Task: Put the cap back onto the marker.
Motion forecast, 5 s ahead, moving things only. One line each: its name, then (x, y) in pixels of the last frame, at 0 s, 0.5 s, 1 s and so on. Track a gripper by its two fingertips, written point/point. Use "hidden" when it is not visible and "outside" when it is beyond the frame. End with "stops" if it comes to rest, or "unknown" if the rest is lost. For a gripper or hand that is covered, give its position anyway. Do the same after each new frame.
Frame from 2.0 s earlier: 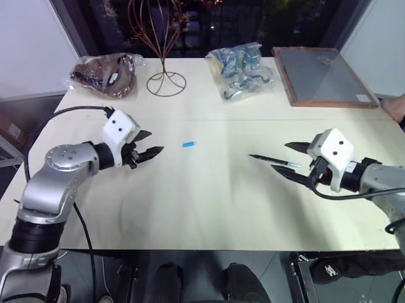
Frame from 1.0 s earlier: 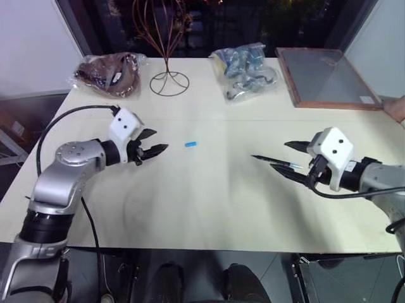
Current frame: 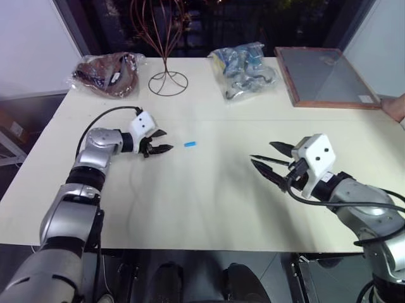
blue marker cap: (190, 144) (190, 144) (191, 144) (191, 144) (191, 144) (194, 144) (197, 143) (190, 137) (180, 141) (177, 141) (176, 141)
black marker: (276, 161) (276, 161) (277, 161) (277, 161) (277, 161) (277, 161) (276, 161) (271, 160) (268, 158) stops
left gripper: (167, 133)/(174, 146) (177, 139)/(182, 153) (182, 138)/(187, 151) (186, 139)/(191, 152) (189, 137)/(194, 150) (195, 141)/(197, 147) (199, 141)/(199, 145) (192, 135)/(192, 140) (181, 139)/(182, 144) (178, 140)/(179, 145) (177, 139)/(178, 145)
right gripper: (269, 143)/(251, 159) (266, 143)/(247, 156) (267, 148)/(247, 161) (260, 154)/(240, 166) (261, 153)/(241, 165) (269, 154)/(250, 167) (278, 155)/(259, 168) (287, 140)/(273, 155) (273, 146)/(265, 160) (268, 150)/(260, 164) (265, 155)/(264, 159)

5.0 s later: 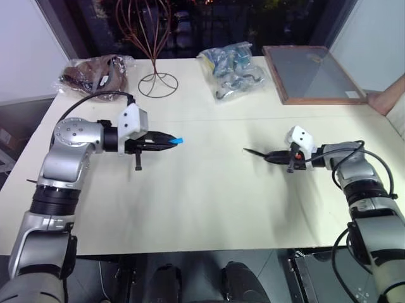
blue marker cap: (176, 141) (181, 141) (196, 148) (202, 148) (202, 148) (204, 148) (206, 148) (207, 149) (208, 151) (206, 152) (204, 152)
black marker: (268, 157) (270, 160) (256, 148) (244, 151) (242, 153) (242, 152) (241, 153) (239, 153) (237, 154) (233, 155) (230, 154)
left gripper: (177, 139)/(178, 145) (182, 140)/(183, 145) (197, 146)/(198, 151) (203, 146)/(203, 151) (204, 145)/(204, 151) (206, 145)/(206, 151) (207, 146)/(207, 151) (208, 146)/(208, 152) (209, 148)/(209, 154) (207, 150)/(207, 155) (205, 150)/(205, 155)
right gripper: (265, 155)/(264, 159) (267, 158)/(266, 162) (252, 145)/(251, 150) (241, 149)/(240, 154) (239, 150)/(238, 155) (239, 150)/(238, 155) (238, 150)/(237, 155) (237, 151)/(236, 156) (234, 151)/(234, 157) (231, 151)/(230, 157) (228, 151)/(227, 156)

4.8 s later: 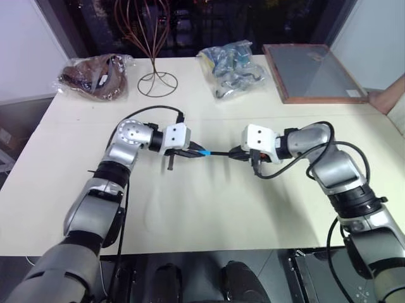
blue marker cap: (204, 153) (202, 151) (202, 152) (202, 153) (201, 153) (201, 153) (201, 152) (208, 141) (224, 126) (268, 121) (293, 145)
black marker: (231, 155) (229, 153) (228, 154) (228, 155) (227, 155) (226, 155) (227, 154) (233, 143) (248, 135) (283, 137) (302, 163)
left gripper: (206, 150)/(206, 155) (203, 149)/(203, 154) (203, 149)/(203, 155) (203, 150)/(203, 155) (203, 150)/(203, 155) (202, 151)/(202, 156) (202, 150)/(202, 155) (202, 146)/(201, 166) (197, 134)/(202, 162) (187, 125)/(202, 151) (185, 126)/(202, 149)
right gripper: (228, 151)/(228, 157) (227, 150)/(226, 155) (226, 151)/(225, 156) (225, 152)/(224, 157) (224, 152)/(224, 157) (224, 153)/(223, 158) (224, 151)/(222, 156) (230, 140)/(229, 145) (246, 132)/(244, 136) (282, 134)/(279, 138) (303, 161)/(299, 163)

